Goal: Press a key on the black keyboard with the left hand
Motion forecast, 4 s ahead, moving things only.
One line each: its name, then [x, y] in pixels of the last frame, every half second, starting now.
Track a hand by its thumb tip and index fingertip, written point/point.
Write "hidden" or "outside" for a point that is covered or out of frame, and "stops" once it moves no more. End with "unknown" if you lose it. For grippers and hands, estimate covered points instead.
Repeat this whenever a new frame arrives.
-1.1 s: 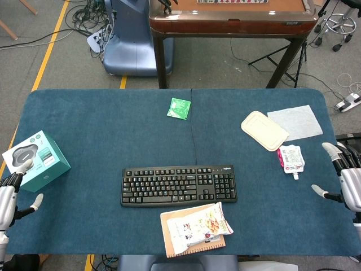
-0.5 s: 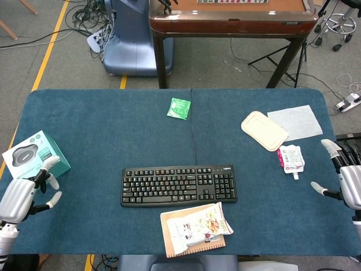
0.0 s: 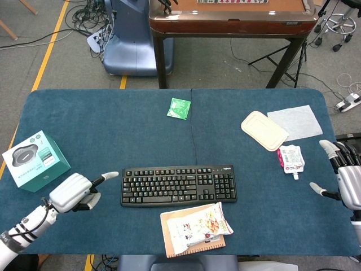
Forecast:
left robot hand: [99, 194]/[117, 173] [124, 195]/[143, 177] [135, 192]/[153, 178] [141, 189]/[157, 177] [144, 190]/[160, 178] [145, 190]/[161, 179] [139, 184]/[152, 170] [124, 170]/[133, 150] [76, 166]/[71, 140]
right robot hand: [311, 184]/[320, 142] [311, 184]/[321, 142] [313, 185]/[323, 142] [315, 186]/[325, 144] [318, 187]/[328, 145] [319, 187]/[330, 145] [318, 186]/[330, 145] [317, 185]/[329, 144] [314, 184]/[323, 143]

